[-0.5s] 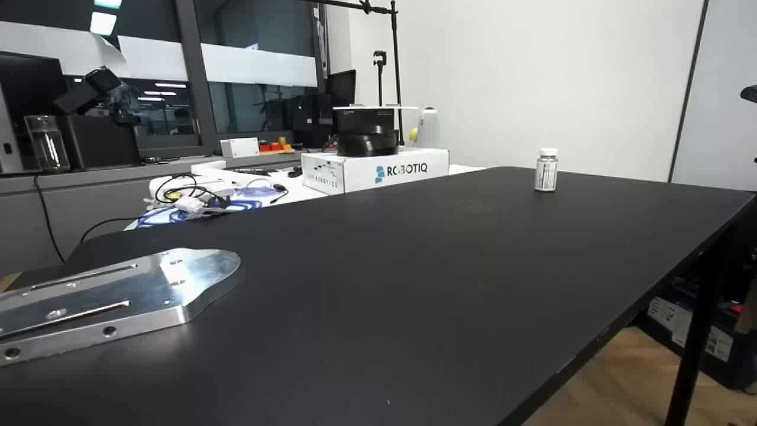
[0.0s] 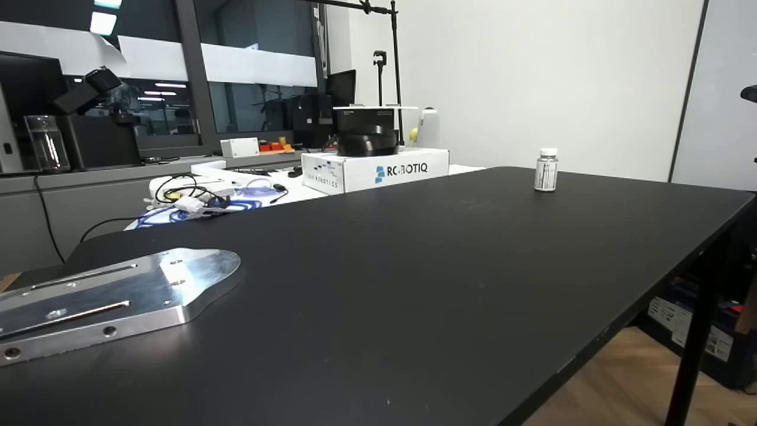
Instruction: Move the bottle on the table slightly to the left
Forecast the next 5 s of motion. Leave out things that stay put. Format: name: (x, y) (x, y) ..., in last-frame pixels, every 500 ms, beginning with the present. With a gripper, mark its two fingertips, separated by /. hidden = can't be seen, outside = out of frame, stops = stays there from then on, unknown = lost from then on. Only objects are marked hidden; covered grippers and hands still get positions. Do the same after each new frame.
gripper: outside outside (576, 9)/outside (574, 24)/(528, 18) (590, 26)/(548, 21) (596, 48)/(557, 43) (595, 46)/(556, 41) (587, 76)/(550, 70) (576, 118)/(541, 113) (571, 143)/(537, 138) (576, 158)/(541, 155)

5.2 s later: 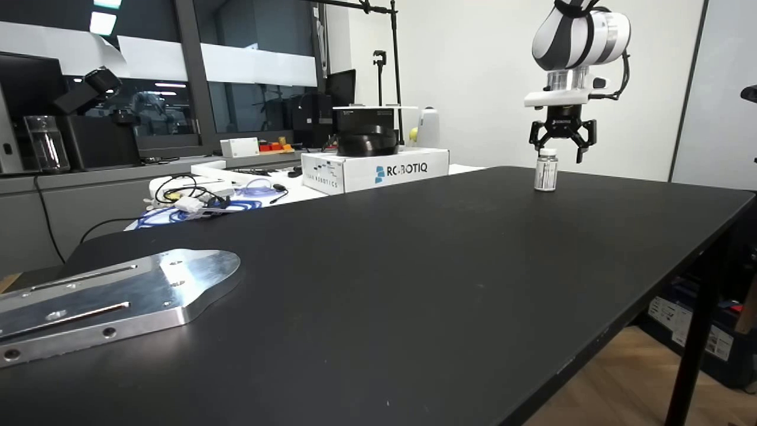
small clear bottle with white cap: (546, 169) (546, 169) (546, 169) (545, 169) (537, 165) (538, 153) (572, 147) (629, 151) (653, 163) (653, 175) (654, 186)
gripper: (577, 163)/(542, 160) (574, 167)/(539, 165) (565, 164)/(532, 161) (561, 173)/(530, 171) (549, 174)/(528, 172) (543, 157)/(521, 157) (583, 154)/(554, 157) (652, 156)/(614, 160) (669, 170)/(631, 171) (671, 190)/(634, 191) (674, 197)/(637, 198)

